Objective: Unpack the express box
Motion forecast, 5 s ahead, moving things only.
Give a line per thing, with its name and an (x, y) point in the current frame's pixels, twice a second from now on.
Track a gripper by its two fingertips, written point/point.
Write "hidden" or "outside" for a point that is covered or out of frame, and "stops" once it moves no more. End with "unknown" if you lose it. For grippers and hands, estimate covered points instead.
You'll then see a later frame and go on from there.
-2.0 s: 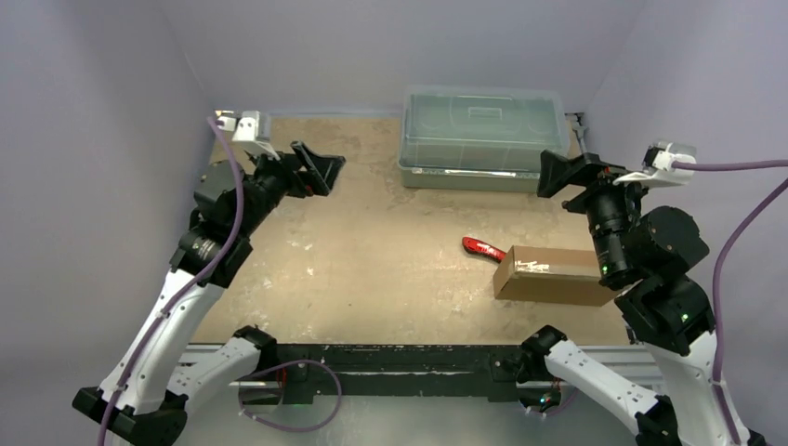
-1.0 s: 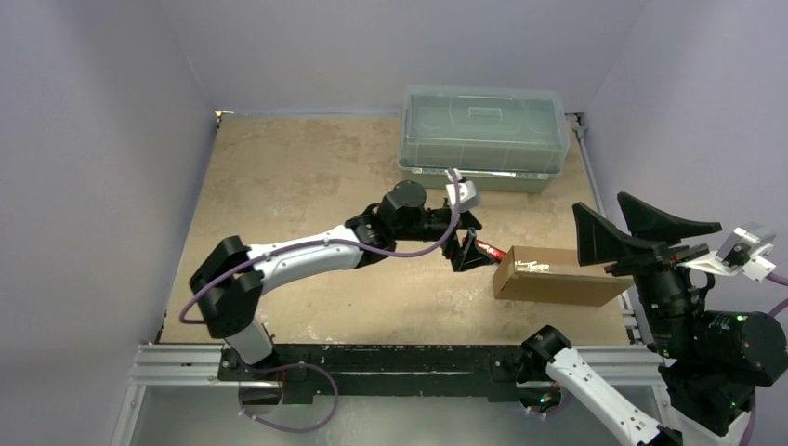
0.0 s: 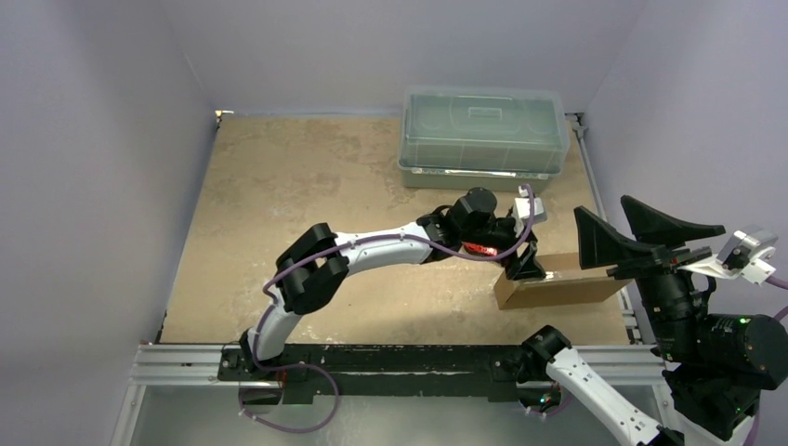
brown cardboard box: (560, 280) (564, 281) (558, 280) (552, 280) (494, 261) (371, 229) (327, 213) (335, 222) stops
robot's left gripper: (541, 244)/(547, 275) (555, 263)/(565, 298) (549, 255)/(561, 285) (546, 259)/(555, 282) (479, 240)/(493, 262) (345, 213)/(369, 216) (311, 212)/(336, 208) (328, 225)/(352, 221) (325, 229)/(362, 224) (326, 181)/(369, 187) (332, 166)/(375, 179)
robot's right gripper: (581, 206)/(623, 195) (582, 206)/(623, 196) (584, 208)/(626, 197) (585, 208)/(626, 197) (576, 204)/(616, 192) (525, 189)/(565, 178) (475, 191)/(513, 180) (439, 227)/(473, 221) (475, 218)/(508, 230) (486, 217)/(517, 229) (479, 235)/(509, 248)

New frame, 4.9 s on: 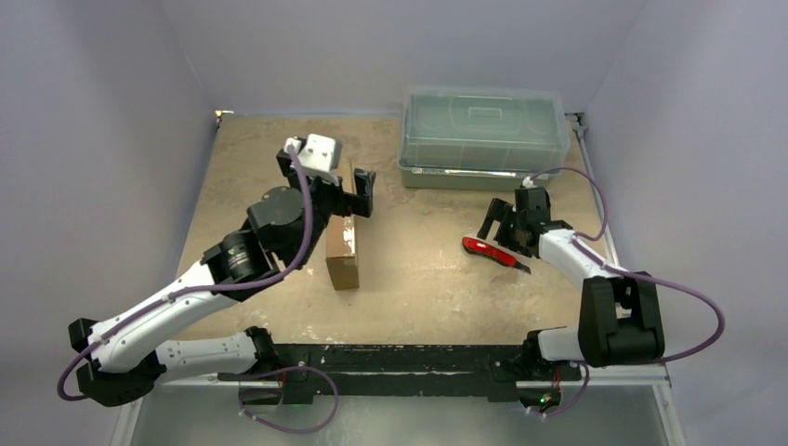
red utility knife: (495, 254) (488, 257) (480, 257) (467, 249) (446, 233) (421, 210) (418, 206) (415, 206) (407, 205) (391, 190) (383, 186)
robot's left gripper: (330, 159)/(375, 172) (304, 171)/(346, 180) (272, 169)/(313, 171) (282, 168)/(320, 171) (283, 176)/(324, 177) (331, 186)/(358, 195) (401, 213)/(405, 228) (426, 240)/(422, 253) (424, 232)/(423, 237) (400, 206)/(407, 213) (379, 200)/(388, 209)
robot's right gripper: (480, 230)/(509, 242) (484, 230)/(512, 248) (464, 239)/(490, 245) (472, 244)/(475, 245) (440, 224)/(445, 225) (417, 202)/(419, 199) (421, 197)/(419, 194) (413, 204)/(411, 201) (412, 206)/(409, 203) (407, 192)/(415, 186) (389, 177)/(410, 175)

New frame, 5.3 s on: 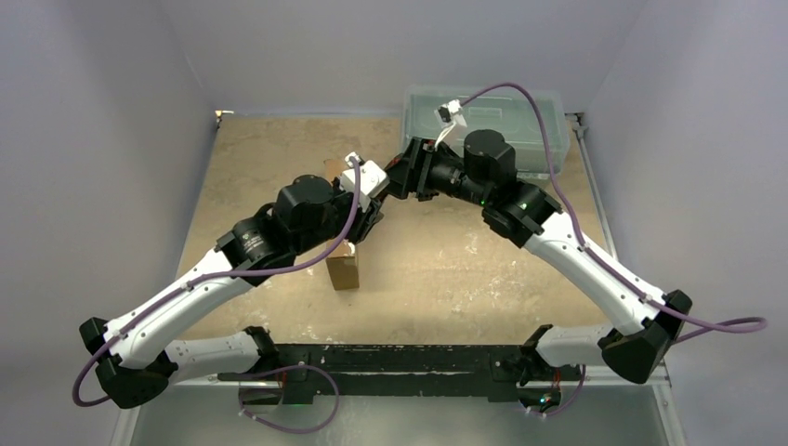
red utility knife: (382, 189) (382, 185) (435, 187) (446, 215) (415, 229) (369, 229) (334, 232) (326, 234) (323, 236) stops
robot's left gripper: (375, 204)/(383, 213) (374, 201)/(383, 210) (330, 177)/(366, 190) (320, 183)/(355, 180) (330, 184)/(356, 183) stops
robot's right gripper: (372, 180)/(388, 179) (367, 179)/(369, 179) (424, 177)/(428, 175) (433, 209)/(438, 207) (412, 221)/(416, 217) (341, 226)/(344, 219) (305, 236)/(308, 228) (300, 238)/(302, 231) (296, 242)/(297, 235) stops

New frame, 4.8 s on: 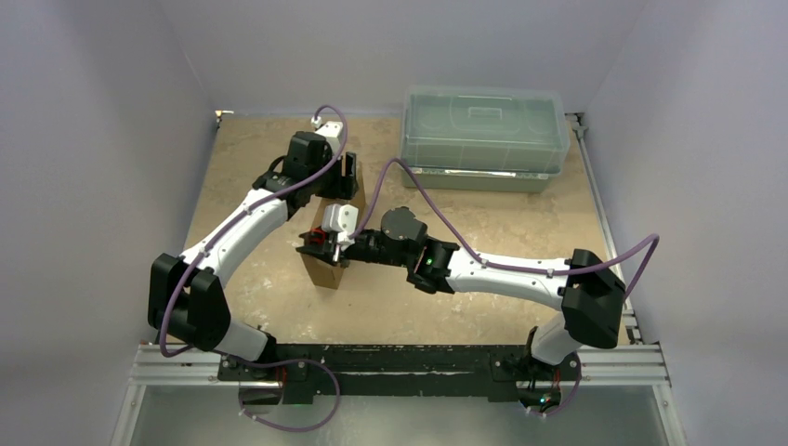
red utility knife: (321, 239) (324, 243) (326, 244) (326, 245) (332, 246) (330, 247) (337, 248) (346, 248) stops
robot's right gripper: (296, 246)/(298, 239) (302, 245)/(304, 238) (303, 245)/(305, 238) (307, 247)/(309, 240) (315, 247)/(318, 240) (313, 246)/(316, 240) (319, 249)/(322, 243) (327, 249)/(330, 243) (330, 251)/(333, 245) (334, 249)/(337, 243) (327, 249)/(331, 242)

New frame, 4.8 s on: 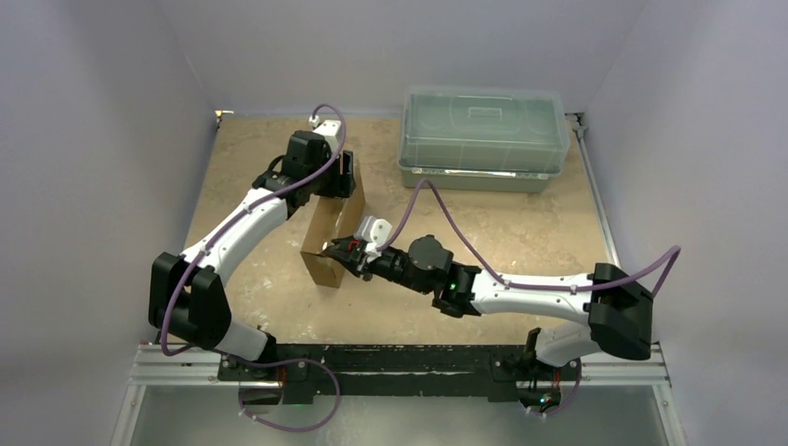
brown cardboard box: (334, 224) (336, 225) (339, 233) (342, 241) (353, 246) (358, 249) stops
red utility knife: (346, 248) (353, 242) (394, 237) (434, 232) (453, 229) (441, 210) (435, 207) (431, 207) (432, 208) (430, 209) (432, 218)
robot's left gripper: (335, 182)/(355, 185) (337, 183)/(357, 186) (339, 184)/(359, 187) (363, 202)/(379, 215) (380, 224)/(391, 242) (387, 229)/(396, 249) stops
robot's right gripper: (327, 247)/(330, 241) (333, 240)/(336, 233) (378, 222)/(383, 217) (457, 203)/(464, 201) (443, 217)/(449, 216) (435, 196)/(441, 195) (424, 191)/(430, 189) (421, 191)/(427, 189) (423, 194)/(430, 192) (421, 196)/(427, 194) (419, 206)/(425, 204)

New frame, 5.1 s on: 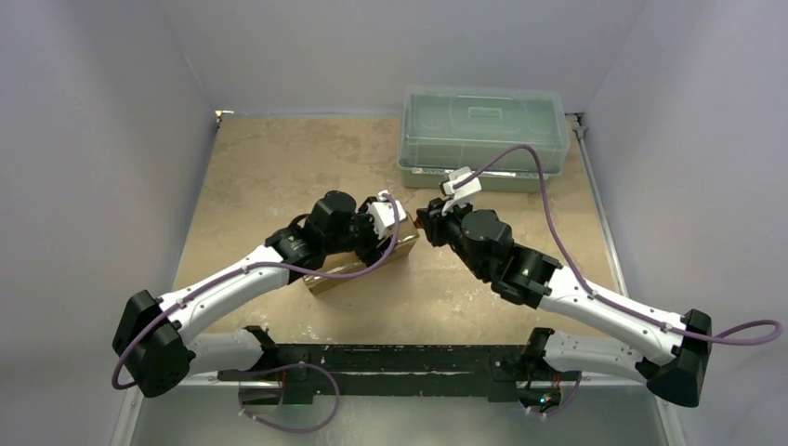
brown cardboard box: (358, 250) (359, 251) (361, 251) (362, 249) (361, 249) (361, 249) (361, 249) (361, 249) (365, 250) (374, 252) (398, 274)
red utility knife: (432, 219) (438, 228) (443, 230) (450, 201) (461, 225) (461, 241) (450, 240) (429, 229) (431, 222) (453, 218) (459, 217)
robot's left gripper: (385, 228)/(395, 248) (386, 229)/(396, 248) (387, 229)/(397, 248) (387, 224)/(398, 243) (386, 217)/(399, 233) (382, 209)/(404, 228) (368, 204)/(395, 221) (363, 218)/(390, 235) (368, 226)/(387, 239) (361, 215)/(377, 217) (374, 248)/(380, 239)
robot's right gripper: (419, 209)/(425, 206) (428, 219)/(434, 217) (433, 221)/(439, 219) (428, 192)/(435, 190) (471, 196)/(478, 195) (452, 231)/(458, 230) (444, 226)/(449, 225) (426, 207)/(430, 207) (425, 210)/(429, 210) (452, 202)/(457, 202) (455, 203)/(460, 203)

